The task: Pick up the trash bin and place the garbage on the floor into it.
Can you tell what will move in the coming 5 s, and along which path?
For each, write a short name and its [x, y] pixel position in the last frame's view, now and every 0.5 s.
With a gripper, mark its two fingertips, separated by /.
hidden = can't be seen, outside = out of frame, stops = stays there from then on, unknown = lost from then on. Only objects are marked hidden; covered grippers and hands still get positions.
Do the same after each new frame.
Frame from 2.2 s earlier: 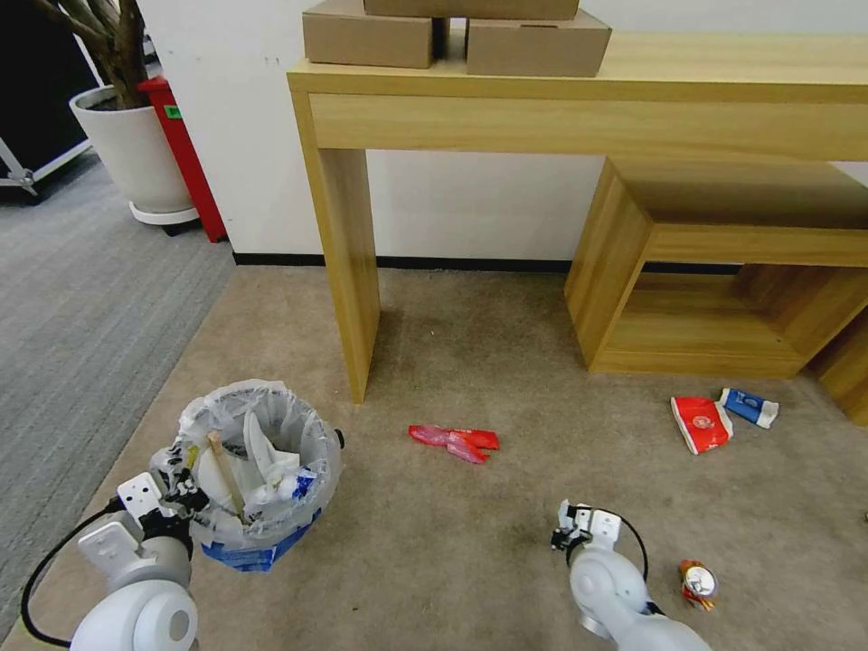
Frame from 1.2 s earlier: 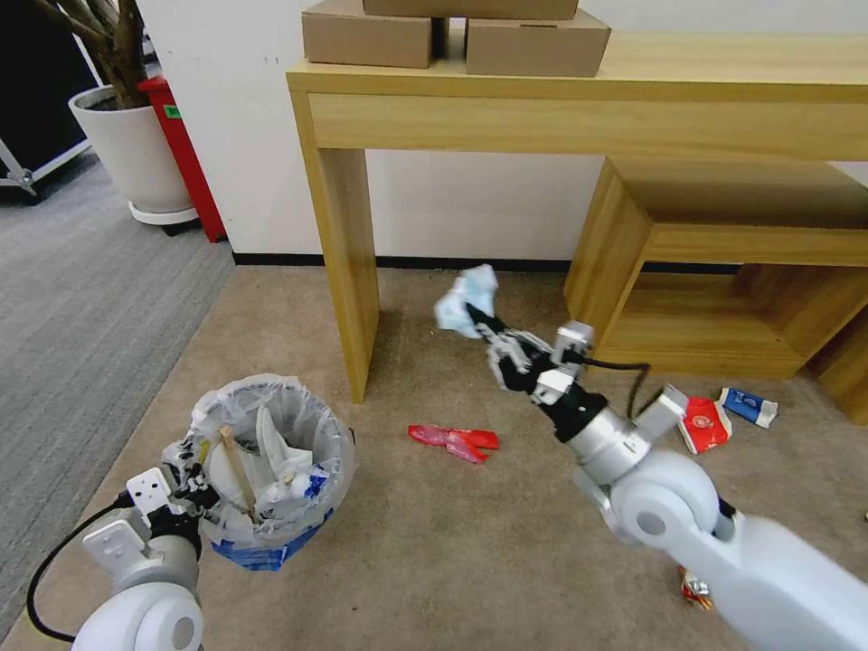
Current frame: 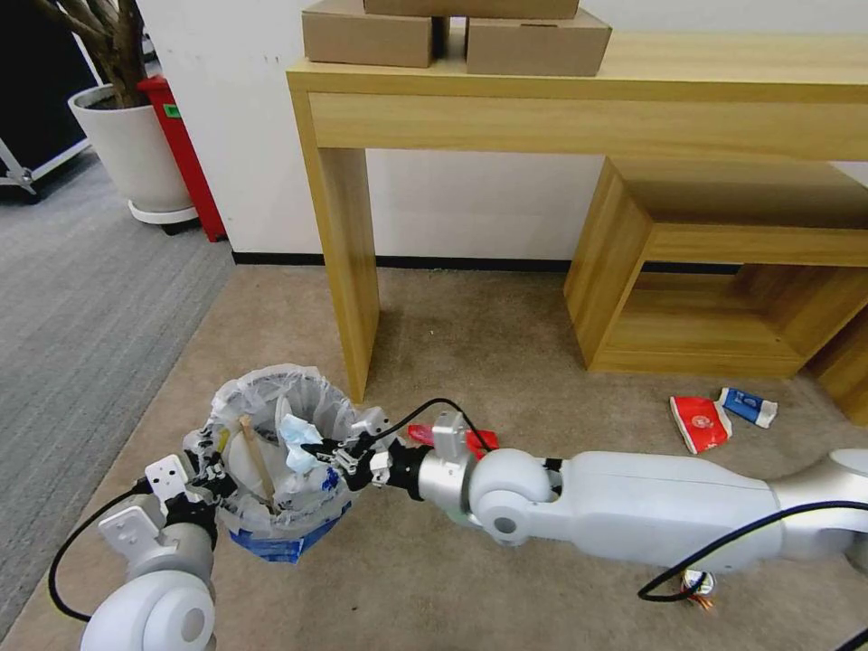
crumpled light blue face mask: [301, 444] [266, 448] [262, 467] [266, 483] [263, 488] [261, 489] [261, 490] [261, 492] [260, 495] stops
red plastic wrapper: [454, 442] [454, 442] [454, 442] [454, 442] [454, 442] [454, 442] [455, 456] stops
crushed orange can: [697, 585] [697, 585] [697, 585] [697, 585] [697, 585] [697, 585] [707, 607] [711, 617] stops
robot's left gripper: [218, 456]/[218, 455] [217, 455]/[218, 455] [215, 456]/[216, 456] [215, 459]/[215, 459] [211, 460]/[211, 460] [207, 461]/[207, 461] [206, 463]/[207, 463] [209, 465]/[209, 464] [205, 466]/[206, 466] stops
robot's right gripper: [306, 443]/[306, 443] [269, 450]/[269, 451] [284, 434]/[265, 453] [319, 407]/[276, 447] [391, 317]/[344, 336] [503, 294]/[458, 302] [526, 311]/[482, 317] [531, 315]/[486, 323] [533, 321]/[488, 324] [502, 360]/[458, 362] [511, 400]/[465, 405]

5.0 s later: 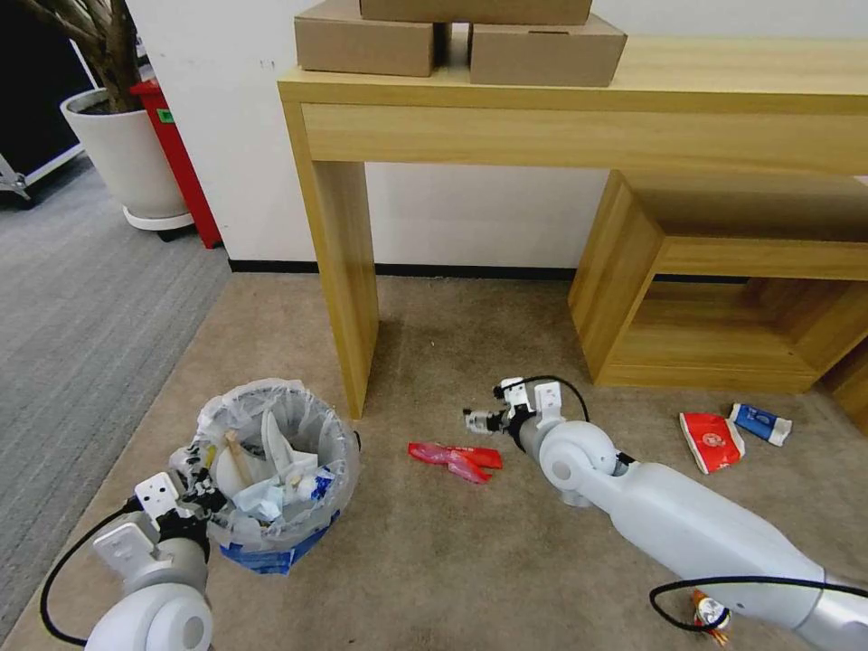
blue trash bin with plastic liner: [274, 476] [285, 475] [284, 474] [282, 475] [282, 476] [283, 476] [285, 476] [287, 477] [291, 477] [295, 474] [299, 470]
crumpled light blue face mask: [259, 500] [271, 498] [270, 497] [270, 499] [271, 499] [273, 499] [273, 500] [275, 500] [279, 500] [282, 496] [287, 492]
red plastic wrapper: [456, 461] [456, 461] [456, 461] [456, 461] [456, 461] [456, 461] [453, 462] [450, 464] [444, 437] [412, 368] [350, 379]
robot's left gripper: [205, 473]/[205, 473] [220, 470]/[220, 470] [217, 470]/[218, 470] [218, 473]/[218, 473] [219, 475]/[219, 475] [220, 474]/[221, 474] [221, 475]/[221, 475] [223, 476]/[223, 476] [226, 475]/[226, 475] [232, 471]/[232, 471] [235, 466]/[235, 466]
robot's right gripper: [511, 400]/[465, 405] [479, 410]/[451, 445] [464, 415]/[451, 452] [436, 426]/[426, 459] [434, 429]/[424, 460] [434, 436]/[425, 464] [430, 452]/[427, 463] [429, 457]/[429, 457] [439, 424]/[439, 424] [402, 332]/[402, 333] [332, 344]/[332, 344]

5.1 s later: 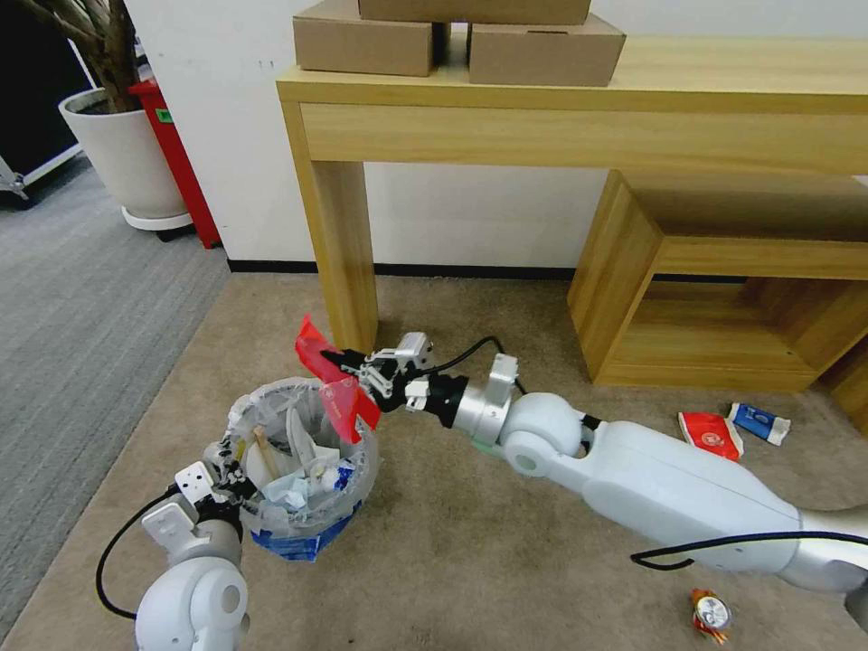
blue trash bin with plastic liner: [300, 469] [300, 467] [297, 467] [296, 468] [294, 470] [291, 470] [289, 469] [286, 468] [282, 469] [277, 470] [274, 471]
crumpled light blue face mask: [287, 491] [287, 491] [283, 491] [282, 492] [280, 494] [276, 495] [273, 494] [270, 494] [266, 494] [261, 496] [258, 496]
red plastic wrapper: [338, 381] [299, 415] [276, 437] [291, 441] [280, 456] [271, 464] [271, 463] [271, 463] [269, 463] [266, 465] [263, 467]
crushed orange can: [711, 616] [711, 616] [711, 616] [711, 616] [711, 616] [711, 616] [711, 616] [711, 616] [700, 606] [682, 590] [635, 553]
robot's left gripper: [236, 465]/[236, 465] [240, 465]/[240, 465] [233, 465]/[233, 465] [232, 464]/[233, 464] [233, 466]/[233, 466] [234, 469]/[234, 469] [227, 471]/[227, 471] [219, 465]/[220, 465] [219, 461]/[219, 461] [215, 464]/[216, 463] [210, 465]/[210, 465]
robot's right gripper: [327, 350]/[326, 351] [289, 383]/[289, 384] [264, 408]/[264, 409] [290, 429]/[286, 435] [316, 399]/[297, 432] [344, 371]/[320, 405] [433, 299]/[391, 325] [600, 246]/[547, 250] [718, 264]/[653, 261] [729, 287]/[664, 280] [725, 289]/[661, 282]

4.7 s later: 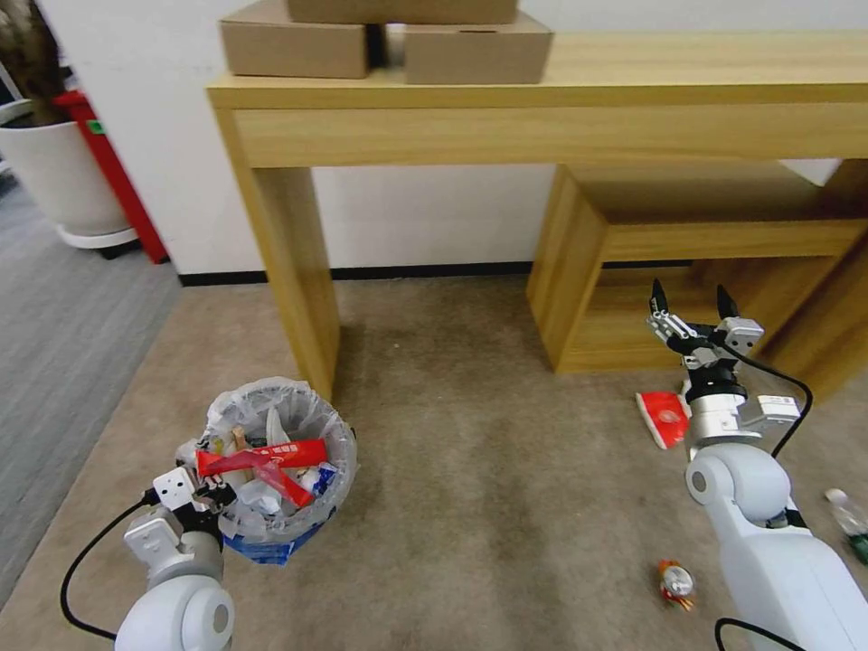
crushed orange can: [675, 583] [604, 536] [541, 504] [515, 495] [515, 496] [517, 504] [522, 530] [516, 526] [494, 519] stops
robot's right gripper: [726, 288]/[662, 281] [726, 291]/[662, 285] [721, 294]/[658, 287] [715, 298]/[652, 291] [716, 307]/[653, 299] [715, 314]/[653, 307] [713, 316]/[651, 308] [713, 316]/[650, 309] [715, 319]/[652, 312] [715, 324]/[653, 317] [628, 419]/[580, 407]

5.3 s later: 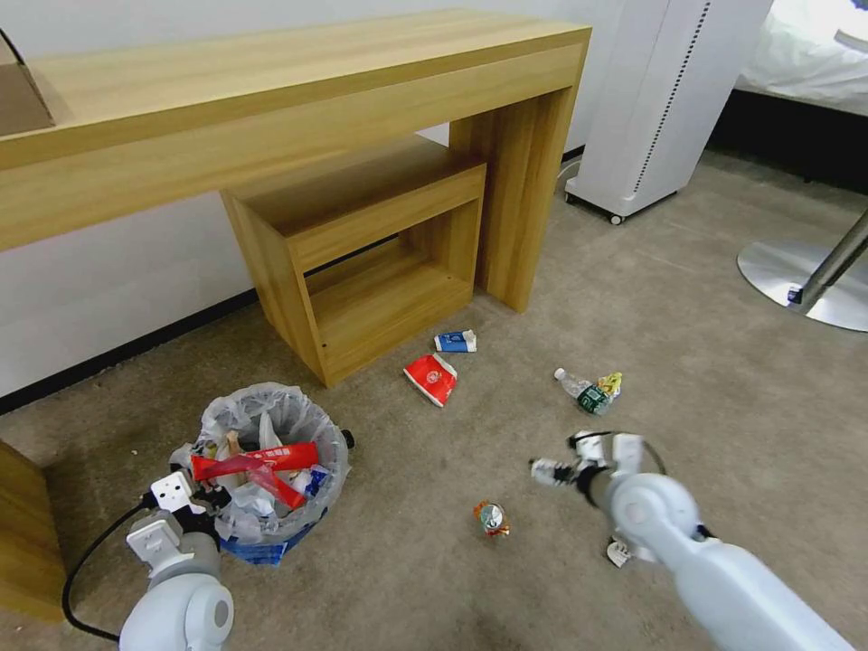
blue trash bin with plastic liner: [267, 473] [266, 472] [266, 469] [267, 468] [269, 467] [275, 462] [279, 458] [270, 461] [269, 467] stops
crumpled light blue face mask: [254, 500] [254, 499] [255, 495] [256, 494] [256, 492] [262, 488] [266, 486] [259, 490] [258, 494] [259, 498] [252, 498]
crushed orange can: [491, 519] [491, 519] [490, 519] [486, 488] [483, 457] [387, 354] [321, 407] [305, 442] [304, 450] stops
robot's left gripper: [206, 469]/[206, 469] [205, 469]/[206, 469] [206, 467]/[206, 467] [207, 466]/[207, 466] [208, 465]/[208, 465] [214, 459]/[214, 459] [218, 455]/[218, 455] [211, 458]/[211, 458] [208, 462]/[209, 462] [212, 465]/[213, 465] [206, 469]/[206, 469]
robot's right gripper: [578, 465]/[532, 458] [527, 500]/[484, 511] [511, 506]/[472, 520] [498, 514]/[476, 522] [494, 465]/[472, 471] [396, 351]/[373, 366] [335, 400]/[308, 414] [316, 432]/[288, 448] [316, 432]/[279, 454] [302, 418]/[247, 450] [329, 355]/[277, 378]

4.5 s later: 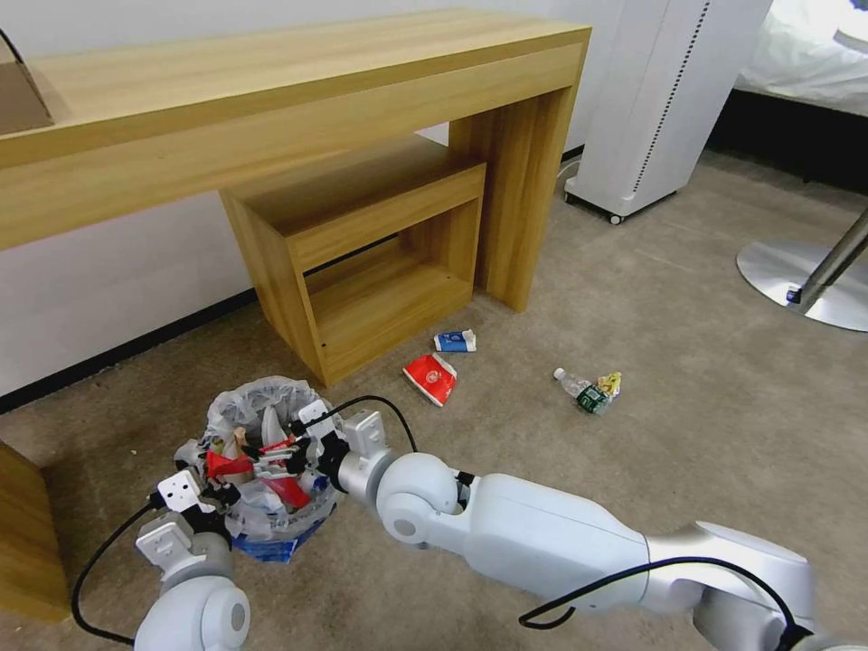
blue trash bin with plastic liner: [271, 469] [267, 470] [262, 471] [259, 473] [256, 475] [255, 477] [255, 480] [278, 488] [290, 499] [301, 511] [311, 519]
crumpled light blue face mask: [259, 498] [252, 498] [244, 498] [241, 500] [239, 503] [236, 507] [236, 511] [256, 517] [265, 526] [274, 536] [281, 544]
red plastic wrapper: [267, 469] [260, 469] [254, 469] [251, 471] [248, 473] [247, 476] [247, 479] [264, 486] [274, 494] [284, 503] [292, 510]
crushed orange can: [306, 452] [302, 450] [297, 449] [296, 452] [294, 454] [292, 457] [292, 460] [313, 465] [327, 476] [341, 486] [353, 495]
robot's left gripper: [212, 465]/[213, 465] [206, 469]/[206, 469] [195, 466]/[195, 466] [194, 466]/[194, 466] [190, 467]/[190, 467] [187, 472]/[187, 471] [186, 474]/[186, 474] [208, 479]/[208, 479] [235, 503]/[235, 503] [240, 491]/[241, 490] [245, 492]/[245, 492]
robot's right gripper: [302, 418]/[247, 450] [329, 355]/[277, 378] [547, 266]/[497, 270] [663, 279]/[603, 278] [665, 301]/[605, 299] [665, 309]/[605, 308] [663, 319]/[603, 318] [655, 322]/[597, 320] [651, 321]/[594, 321] [644, 328]/[588, 327] [660, 334]/[603, 332]

